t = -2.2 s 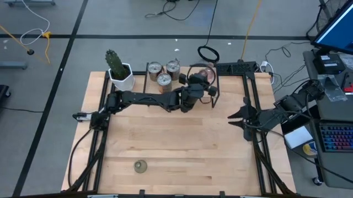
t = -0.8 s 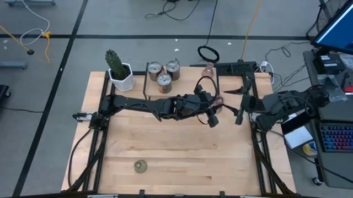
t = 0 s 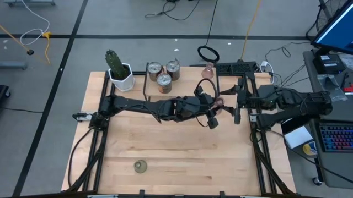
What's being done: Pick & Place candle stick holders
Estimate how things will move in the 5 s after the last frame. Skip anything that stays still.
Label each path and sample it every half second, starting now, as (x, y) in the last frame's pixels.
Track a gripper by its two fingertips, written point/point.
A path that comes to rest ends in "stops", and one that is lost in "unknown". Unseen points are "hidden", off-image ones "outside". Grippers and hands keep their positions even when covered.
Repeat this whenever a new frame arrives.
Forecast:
pink glass candle holder: (218, 105) (218, 104) (218, 104) (217, 104) (216, 103) (215, 101) (211, 95) (200, 84) (194, 75) (192, 72) (193, 72)
robot's left gripper: (222, 100)/(224, 105) (222, 99)/(224, 104) (222, 99)/(224, 104) (220, 99)/(223, 105) (217, 98)/(222, 106) (214, 100)/(220, 111) (196, 105)/(203, 115) (176, 118)/(184, 127) (170, 125)/(178, 134) (166, 125)/(175, 133) (166, 125)/(175, 134)
robot's right gripper: (214, 104)/(216, 93) (214, 104)/(215, 94) (214, 103)/(215, 96) (213, 103)/(214, 95) (213, 101)/(215, 94) (214, 101)/(215, 94) (210, 96)/(212, 89) (197, 83)/(200, 77) (190, 72)/(193, 67) (190, 68)/(194, 64) (190, 67)/(194, 63)

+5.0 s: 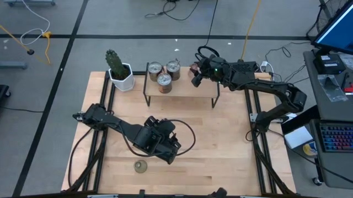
robot's left gripper: (166, 125)/(175, 133) (166, 125)/(175, 134) (166, 125)/(175, 134) (166, 125)/(175, 135) (166, 126)/(175, 135) (167, 126)/(175, 135) (167, 126)/(176, 135) (167, 126)/(176, 135) (167, 126)/(175, 135) (167, 127)/(175, 136) (163, 139)/(172, 147)
robot's right gripper: (190, 67)/(194, 63) (191, 68)/(195, 64) (191, 68)/(195, 64) (191, 69)/(195, 64) (191, 68)/(196, 62) (192, 67)/(197, 62) (192, 66)/(196, 61) (192, 66)/(197, 60) (192, 66)/(197, 60) (192, 64)/(197, 57) (210, 79)/(213, 73)

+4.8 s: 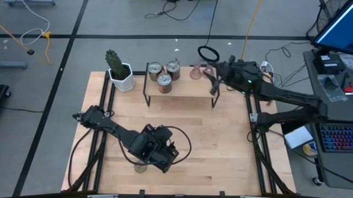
green glass candle holder: (141, 166) (141, 166) hidden hidden hidden hidden hidden (164, 153) (184, 138) (189, 131) (189, 126)
robot's left gripper: (165, 133)/(174, 142) (158, 151)/(167, 160) (142, 170)/(153, 175) (138, 167)/(149, 172) (137, 167)/(147, 172) (137, 166)/(148, 171) (142, 165)/(145, 166) (155, 156)/(156, 156) (178, 136)/(178, 136) (187, 127)/(187, 128) (189, 124)/(189, 124)
robot's right gripper: (202, 70)/(207, 62) (220, 98)/(220, 96) (220, 110)/(220, 109) (220, 110)/(220, 109) (220, 109)/(220, 109) (220, 109)/(220, 109) (220, 109)/(220, 109) (221, 114)/(221, 113) (217, 127)/(216, 124) (208, 131)/(204, 124) (197, 126)/(194, 118)

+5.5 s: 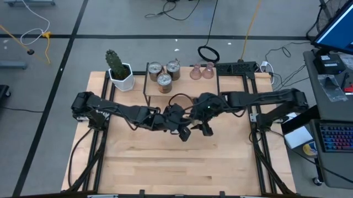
green glass candle holder: (189, 120) (189, 119) (188, 118) (188, 118) (190, 113) (195, 101) (201, 89) (202, 83) stops
robot's left gripper: (191, 121)/(191, 121) (191, 121)/(191, 122) (190, 121)/(190, 121) (189, 120)/(191, 122) (188, 123)/(193, 130) (178, 131)/(184, 137) (175, 138)/(180, 146) (171, 133)/(177, 140) stops
robot's right gripper: (190, 128)/(188, 119) (187, 127)/(185, 118) (188, 124)/(187, 118) (188, 122)/(187, 117) (190, 117)/(190, 112) (190, 95)/(191, 90) (196, 81)/(199, 77) (198, 76)/(201, 73) stops

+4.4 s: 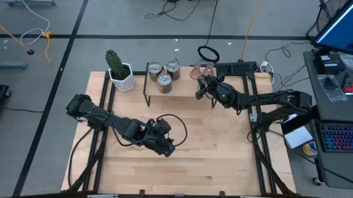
robot's left gripper: (169, 133)/(174, 140) (168, 133)/(174, 141) (168, 133)/(174, 141) (168, 134)/(173, 142) (168, 136)/(173, 144) (168, 136)/(173, 144) (167, 137)/(173, 145) (168, 137)/(173, 145) (168, 137)/(173, 145) (161, 129)/(167, 137) (151, 126)/(155, 134)
robot's right gripper: (198, 78)/(201, 75) (197, 78)/(202, 75) (198, 78)/(203, 75) (198, 79)/(202, 76) (198, 79)/(202, 76) (196, 80)/(201, 77) (199, 79)/(204, 75) (199, 79)/(205, 74) (200, 73)/(206, 68) (215, 75)/(219, 71) (219, 100)/(219, 99)

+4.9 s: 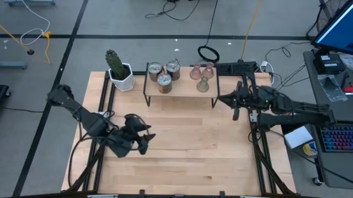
robot's left gripper: (152, 127)/(157, 135) (141, 122)/(144, 129) (139, 114)/(139, 122) (140, 108)/(140, 115) (137, 108)/(137, 115) (137, 109)/(138, 116) (136, 107)/(136, 114) stops
robot's right gripper: (218, 97)/(218, 96) (222, 101)/(222, 101) (225, 106)/(225, 106) (226, 108)/(226, 108) (224, 109)/(224, 109) (224, 111)/(224, 111) stops

